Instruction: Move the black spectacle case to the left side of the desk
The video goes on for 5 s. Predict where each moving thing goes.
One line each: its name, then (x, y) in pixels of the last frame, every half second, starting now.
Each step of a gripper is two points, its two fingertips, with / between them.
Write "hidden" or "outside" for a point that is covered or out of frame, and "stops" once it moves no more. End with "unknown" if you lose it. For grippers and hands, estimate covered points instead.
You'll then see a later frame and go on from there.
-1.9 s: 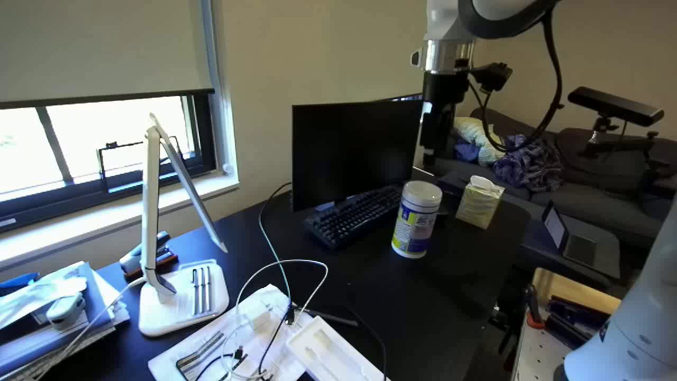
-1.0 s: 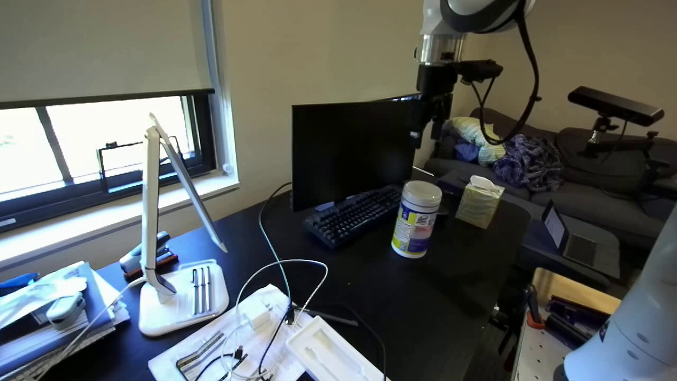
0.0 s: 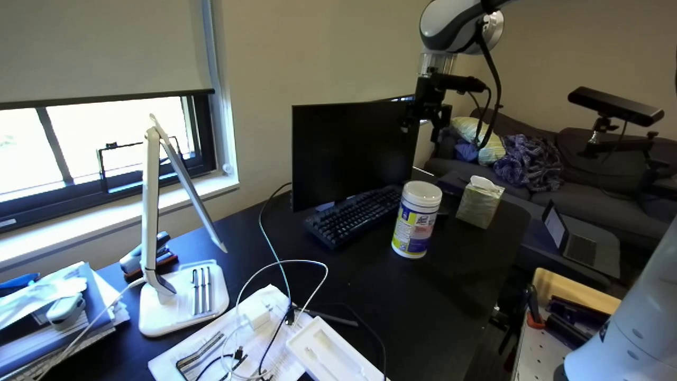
black robot gripper: (403, 132)/(435, 143) (412, 146)/(443, 155) (419, 159)/(449, 167) (416, 160)/(446, 171) (414, 182)/(436, 194) (414, 194)/(434, 207) (412, 198)/(432, 210) (410, 204)/(431, 215) (411, 205)/(429, 215) (416, 206)/(427, 215) (418, 206)/(427, 215)

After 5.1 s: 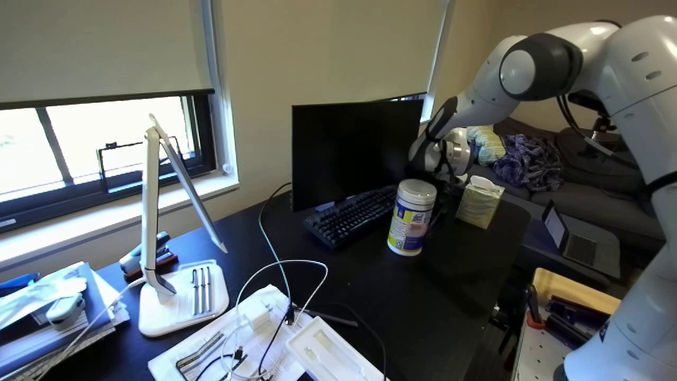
black spectacle case: (427, 211) (429, 202) (436, 187) (444, 172) (446, 170) (448, 172) (449, 173) (438, 185) (425, 198) (419, 226) (416, 259)
black robot gripper: (419, 206)/(427, 215) (422, 197)/(431, 206) (427, 184)/(439, 192) (433, 171)/(447, 178) (434, 169)/(450, 177) (435, 170)/(451, 178) (436, 171)/(453, 180) (425, 182)/(442, 189) (413, 195)/(430, 200) (405, 225)/(425, 224) (400, 262)/(424, 253)

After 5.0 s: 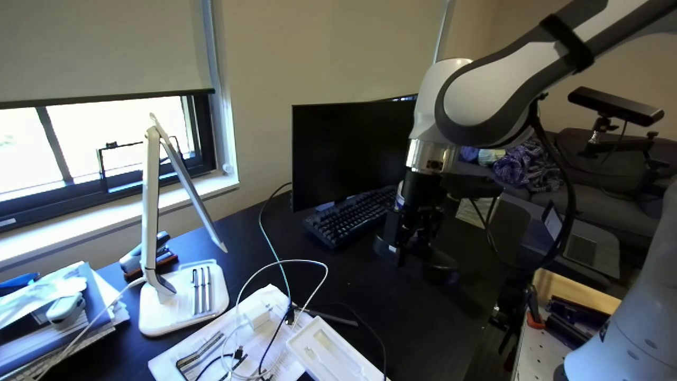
black spectacle case: (416, 259) (379, 296) (344, 329) (318, 350) (310, 360) (316, 361) (327, 362) (336, 364) stops
black robot gripper: (400, 262)/(424, 253) (366, 303)/(388, 288) (328, 339)/(351, 321) (301, 361)/(326, 342) (291, 372)/(318, 351) (297, 374)/(325, 353) (308, 374)/(336, 354) (317, 374)/(348, 355) (310, 376)/(356, 360) (304, 377)/(365, 364) (287, 318)/(340, 301)

